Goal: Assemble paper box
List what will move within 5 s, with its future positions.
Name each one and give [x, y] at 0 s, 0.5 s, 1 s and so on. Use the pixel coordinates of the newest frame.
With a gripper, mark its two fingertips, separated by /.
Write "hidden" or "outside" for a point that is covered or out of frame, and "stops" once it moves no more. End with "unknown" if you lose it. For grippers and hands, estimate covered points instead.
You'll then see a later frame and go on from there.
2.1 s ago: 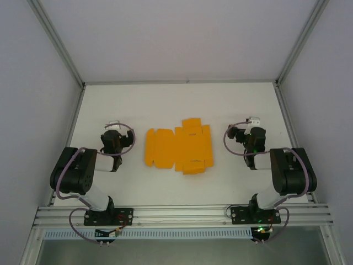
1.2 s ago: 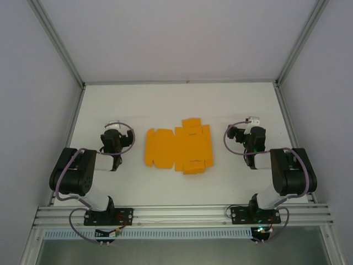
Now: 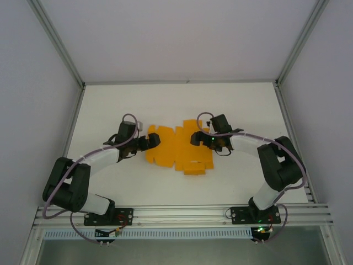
orange paper box: [181, 147] [181, 145] [182, 143] [181, 130] [179, 118] [180, 122] [185, 137] [182, 143] [181, 152] [179, 154] [178, 154]
robot's left gripper: [135, 143]/[151, 139] [145, 144]/[156, 140] [152, 138]/[152, 138] [147, 115]/[148, 115] [144, 113]/[144, 113] [134, 119]/[144, 116] [113, 139]/[132, 131] [119, 137]/[138, 130] [134, 116]/[151, 109] [157, 112]/[174, 107] [164, 119]/[178, 117]
robot's right gripper: [194, 141]/[209, 144] [195, 138]/[210, 142] [197, 136]/[211, 140] [212, 122]/[224, 125] [211, 125]/[214, 125] [211, 127]/[211, 127] [210, 137]/[210, 137] [205, 131]/[206, 131] [199, 131]/[199, 131] [195, 131]/[195, 131] [196, 128]/[196, 128]

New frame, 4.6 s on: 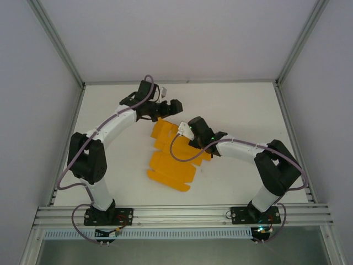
orange paper box: [178, 155] [178, 153] [177, 152] [176, 151] [176, 148] [176, 146] [176, 144] [177, 146] [181, 145] [184, 139] [184, 141]
robot's left gripper: [159, 114]/[175, 109] [165, 119]/[178, 116] [172, 119]/[183, 115] [160, 121]/[176, 115] [119, 131]/[138, 125] [126, 140]/[144, 135] [138, 133]/[156, 131] [142, 134]/[160, 134] [134, 127]/[153, 125] [111, 129]/[130, 121] [122, 128]/[139, 121]
robot's right gripper: [195, 131]/[195, 131] [196, 128]/[196, 128] [196, 129]/[196, 129] [197, 127]/[197, 127] [200, 128]/[200, 128] [199, 126]/[199, 126] [198, 127]/[198, 127] [198, 128]/[198, 128] [200, 122]/[200, 122] [194, 117]/[194, 117] [193, 123]/[193, 123]

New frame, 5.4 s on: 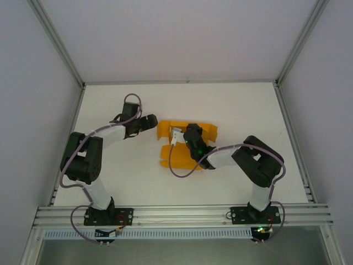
robot's left gripper: [135, 125]/[148, 121] [151, 131]/[160, 130] [152, 133]/[161, 133] [159, 132]/[167, 134] [165, 131]/[170, 133] [164, 129]/[171, 132] [164, 130]/[173, 134] [167, 129]/[170, 131] [168, 130]/[169, 130] [169, 130]/[170, 131] [167, 132]/[170, 133]
robot's right gripper: [193, 124]/[193, 124] [194, 124]/[194, 124] [194, 124]/[194, 124] [195, 124]/[195, 124] [196, 125]/[196, 125] [197, 125]/[197, 125] [196, 126]/[196, 126] [195, 128]/[196, 125] [190, 124]/[207, 110] [186, 125]/[200, 113] [184, 130]/[196, 119]

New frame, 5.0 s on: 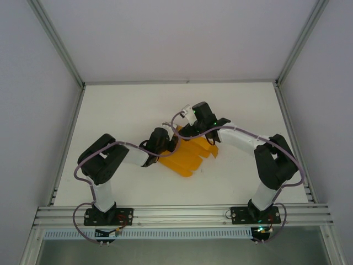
orange paper box: [187, 149] [186, 148] [184, 146] [182, 144] [182, 141] [181, 139] [180, 139] [179, 140] stops
robot's left gripper: [167, 132]/[170, 133] [168, 128]/[171, 129] [168, 126]/[169, 126] [163, 127]/[163, 127] [162, 129]/[162, 129] [159, 127]/[160, 126] stops
robot's right gripper: [184, 130]/[196, 119] [184, 129]/[196, 118] [192, 128]/[208, 119] [205, 128]/[225, 123] [199, 125]/[218, 121] [203, 126]/[223, 124] [211, 140]/[230, 139] [200, 131]/[218, 128] [196, 131]/[215, 127] [220, 128]/[236, 127] [207, 136]/[215, 134]

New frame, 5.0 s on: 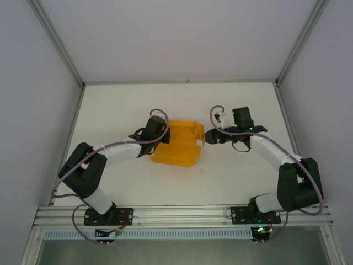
orange paper box: [178, 142] [179, 139] [182, 136] [186, 134] [183, 135] [181, 136] [181, 136] [184, 136] stops
robot's left gripper: [158, 127]/[158, 127] [157, 126]/[158, 126] [159, 125]/[160, 125] [159, 120]/[159, 120] [157, 123]/[158, 122] [155, 123]/[156, 123] [156, 121]/[157, 121] [158, 123]/[158, 123] stops
robot's right gripper: [205, 137]/[213, 134] [191, 136]/[196, 134] [200, 124]/[200, 124] [201, 120]/[202, 120] [198, 121]/[204, 122] [188, 125]/[206, 124] [197, 127]/[209, 124] [198, 121]/[199, 121] [201, 119]/[202, 119] [201, 115]/[202, 115] [200, 118]/[206, 118]

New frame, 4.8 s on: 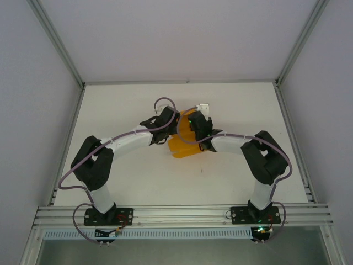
orange paper box: [187, 134] [183, 133] [181, 134] [184, 134] [189, 133] [192, 131] [190, 132] [187, 132] [185, 138] [184, 143] [182, 145]
robot's left gripper: [161, 121]/[161, 121] [156, 122]/[157, 122] [154, 122]/[155, 122] [156, 123]/[157, 123] [160, 123]/[161, 123] [166, 120]/[166, 120] [167, 123]/[168, 122] [159, 121]/[160, 121] [159, 125]/[160, 125] [159, 130]/[160, 130] [159, 131]/[160, 131]
robot's right gripper: [202, 115]/[205, 115] [197, 121]/[209, 119] [196, 123]/[208, 120] [193, 120]/[198, 118] [201, 118]/[201, 117] [208, 115]/[209, 115] [208, 118]/[212, 119] [196, 118]/[212, 118] [203, 129]/[213, 127] [203, 134]/[208, 134] [201, 135]/[208, 135]

